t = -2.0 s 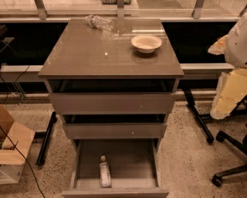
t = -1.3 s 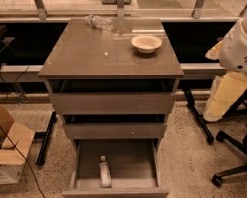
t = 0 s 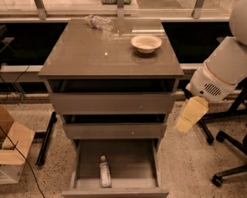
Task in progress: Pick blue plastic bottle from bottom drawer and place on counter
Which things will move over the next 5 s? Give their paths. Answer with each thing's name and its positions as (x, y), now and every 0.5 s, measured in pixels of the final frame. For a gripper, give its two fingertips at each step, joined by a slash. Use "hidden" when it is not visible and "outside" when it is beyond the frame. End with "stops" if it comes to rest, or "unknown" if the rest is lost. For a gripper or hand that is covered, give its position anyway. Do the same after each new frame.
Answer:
robot gripper: (179, 133)/(188, 88) (151, 139)/(173, 106) (133, 148)/(158, 122) (122, 156)/(149, 135) (118, 160)/(146, 142) (113, 160)/(144, 147) (103, 160)/(136, 152) (97, 161)/(128, 158) (96, 162)/(127, 160) (91, 163)/(123, 163) (85, 169)/(116, 169)

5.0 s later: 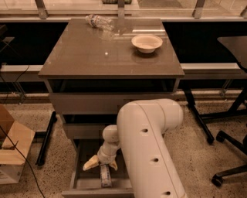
blue-labelled plastic bottle with white cap: (105, 173) (105, 173) (105, 173) (105, 173) (104, 174) (104, 173) (103, 172) (109, 161) (115, 157) (120, 154) (125, 140)
robot gripper: (85, 169)/(116, 169) (87, 172)/(116, 177) (90, 175)/(117, 180) (93, 178)/(116, 184) (97, 182)/(109, 186) (96, 181)/(108, 185) (96, 180)/(108, 184) (101, 171)/(113, 175) (107, 169)/(119, 172) (112, 168)/(125, 170) (118, 157)/(129, 156)

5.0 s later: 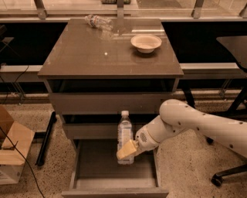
blue-labelled plastic bottle with white cap: (125, 140) (124, 116) (122, 97) (121, 90) (120, 83) (119, 63) (116, 44) (115, 35) (114, 32) (113, 32) (114, 38)
robot gripper: (118, 157)/(129, 156) (119, 135)/(129, 132) (118, 119)/(128, 114) (118, 112)/(127, 107) (117, 104)/(127, 99) (117, 85)/(127, 80) (115, 67)/(125, 61) (113, 57)/(123, 52) (111, 54)/(119, 48) (110, 54)/(117, 47) (110, 60)/(116, 52)

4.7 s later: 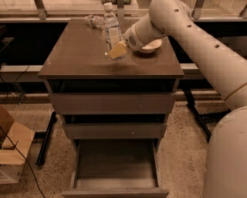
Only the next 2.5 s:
blue-labelled plastic bottle with white cap: (114, 34) (115, 40) (115, 43) (115, 42) (116, 42) (117, 41)
robot gripper: (110, 56)/(117, 49) (109, 61)/(115, 53) (109, 63)/(115, 55) (108, 64)/(115, 54) (107, 67)/(116, 50) (106, 69)/(117, 47)

